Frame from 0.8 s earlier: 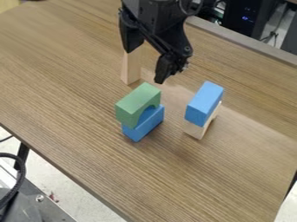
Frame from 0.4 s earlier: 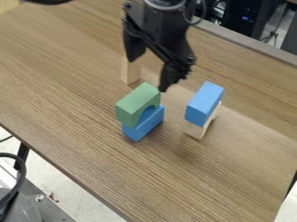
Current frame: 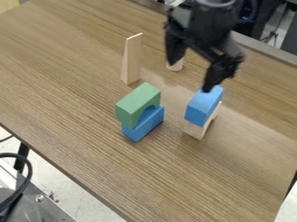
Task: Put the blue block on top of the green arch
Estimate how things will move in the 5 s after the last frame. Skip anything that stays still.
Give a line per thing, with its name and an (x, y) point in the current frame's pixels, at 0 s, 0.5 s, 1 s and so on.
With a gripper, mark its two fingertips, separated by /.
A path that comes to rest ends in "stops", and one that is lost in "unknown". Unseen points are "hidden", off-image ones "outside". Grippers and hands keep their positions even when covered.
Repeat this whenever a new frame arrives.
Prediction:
blue rectangular block: (204, 103) (204, 103) (204, 103) (204, 103) (203, 103) (195, 93) (167, 64) (142, 59) (143, 69) (145, 75) (142, 82)
black robot gripper: (171, 65)/(206, 91) (187, 74)/(223, 97) (194, 79)/(229, 101) (189, 83)/(220, 107) (185, 94)/(211, 115) (179, 92)/(200, 110) (150, 65)/(171, 82) (124, 58)/(144, 77) (125, 68)/(144, 86) (126, 75)/(145, 93) (123, 81)/(143, 99)

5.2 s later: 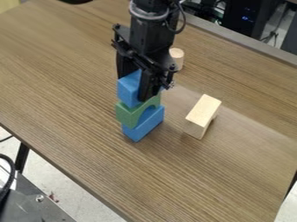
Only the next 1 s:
blue rectangular block: (140, 85) (138, 89) (137, 93)
black robot gripper: (122, 84)/(142, 101) (118, 88)/(139, 106) (115, 88)/(147, 111)

